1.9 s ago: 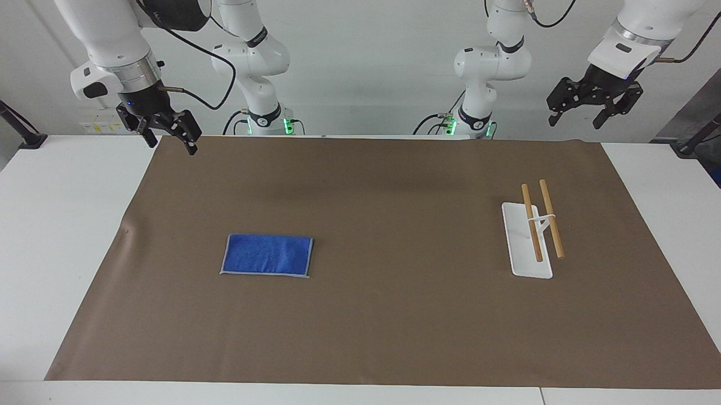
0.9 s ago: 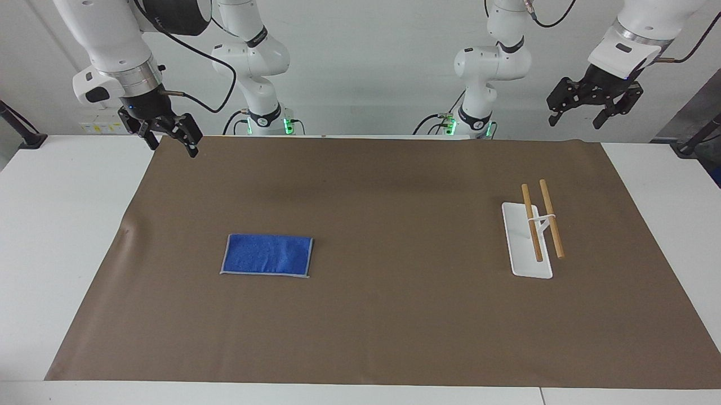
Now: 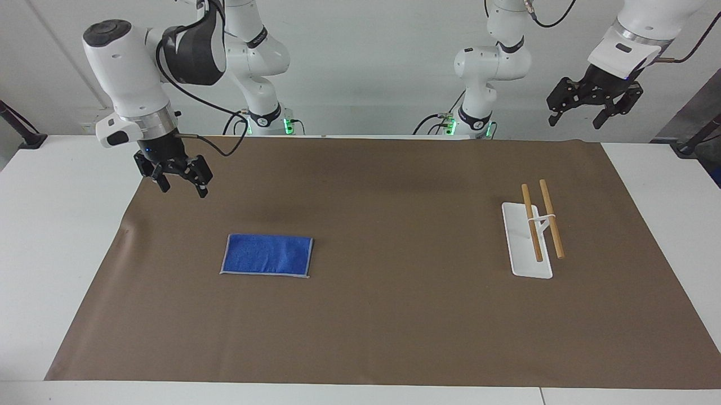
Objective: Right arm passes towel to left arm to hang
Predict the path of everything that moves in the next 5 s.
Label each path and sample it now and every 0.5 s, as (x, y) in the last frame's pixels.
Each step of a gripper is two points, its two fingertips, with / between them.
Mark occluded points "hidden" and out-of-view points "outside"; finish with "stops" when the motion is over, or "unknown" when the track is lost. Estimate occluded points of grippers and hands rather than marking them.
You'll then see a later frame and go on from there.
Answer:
blue towel: (267, 255) (267, 255) (267, 255) (267, 255) (267, 255) (267, 255) (267, 255) (267, 255) (265, 257) (270, 259) (319, 238)
robot's right gripper: (167, 190)/(203, 195) (176, 241)/(210, 246) (182, 267)/(216, 271) (198, 280)/(231, 282) (209, 262)/(241, 264) (237, 259)/(268, 260) (249, 257)/(280, 257) (250, 254)/(280, 255) (259, 256)/(269, 257) (265, 253)/(267, 253) (310, 228)/(312, 228)

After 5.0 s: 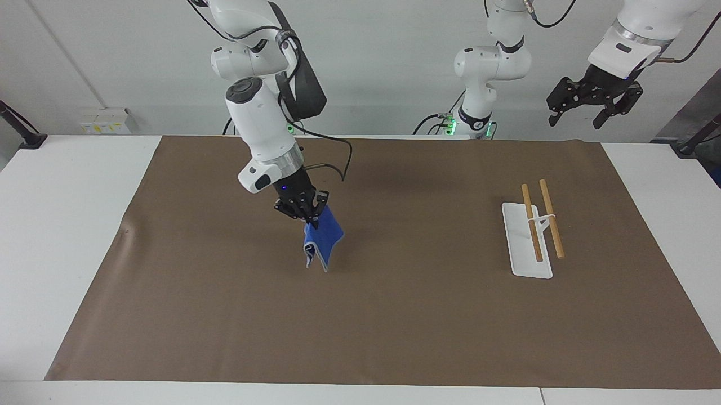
blue towel: (322, 236) (368, 197) (408, 160) (408, 154) stops
robot's left gripper: (554, 123)/(595, 125) (555, 122)/(596, 123) (556, 106)/(597, 107) (529, 113)/(558, 109) (479, 131)/(490, 117) (433, 132)/(434, 115) (425, 143)/(419, 126) (424, 148)/(412, 134) (421, 150)/(408, 139) (418, 152)/(413, 148) (416, 151)/(415, 151)
robot's right gripper: (314, 227)/(316, 227) (356, 188)/(357, 187) (396, 151)/(397, 150) (397, 145)/(398, 143) stops

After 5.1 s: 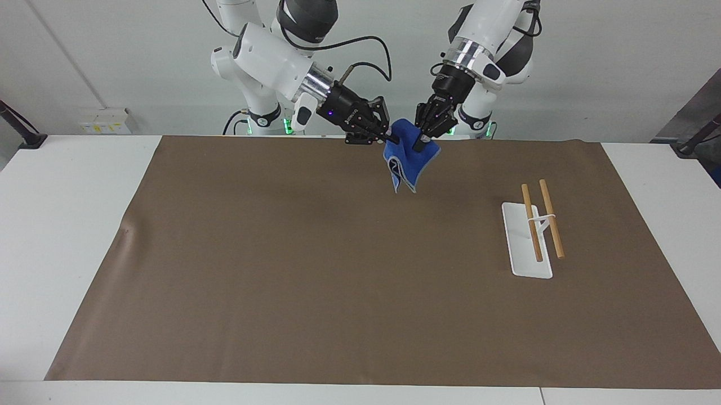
blue towel: (410, 153) (409, 156) (414, 164) (433, 172) (475, 189) (507, 199) (526, 204) (538, 210) (549, 215) stops
robot's left gripper: (416, 151)/(415, 151) (416, 151)/(415, 151) (416, 152)/(416, 152) (440, 164)/(440, 163) (484, 182)/(483, 182) (518, 191)/(517, 191) (538, 198)/(537, 197) (555, 203)/(554, 203) (573, 208)/(572, 208) (582, 210)/(581, 210) (589, 211)/(588, 211)
robot's right gripper: (396, 144)/(398, 142) (392, 147)/(400, 140) (356, 168)/(383, 145) (277, 196)/(311, 185) (241, 188)/(279, 188) (195, 156)/(235, 161) (149, 130)/(189, 137) (154, 129)/(193, 137) stops

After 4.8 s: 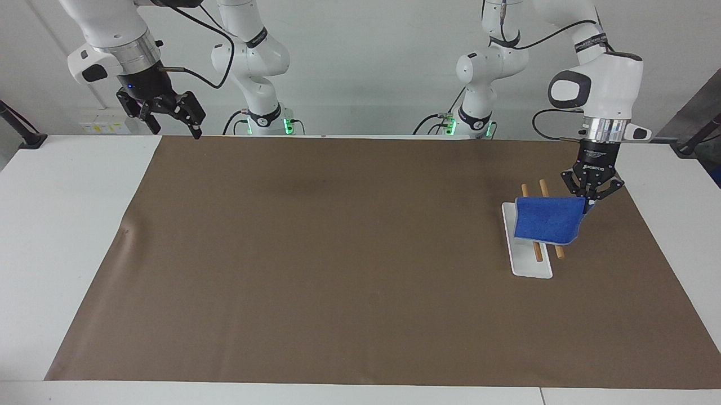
blue towel: (549, 219) (546, 220) (540, 224) (535, 229) stops
robot's left gripper: (586, 212)/(585, 211) (584, 211)/(582, 211) (589, 212)/(568, 206) (617, 195)/(580, 181) (611, 196)/(575, 176) (585, 203)/(560, 180) (566, 203)/(560, 181) (548, 188)/(570, 175) (555, 160)/(591, 155) (548, 128)/(587, 128) (548, 129)/(588, 129)

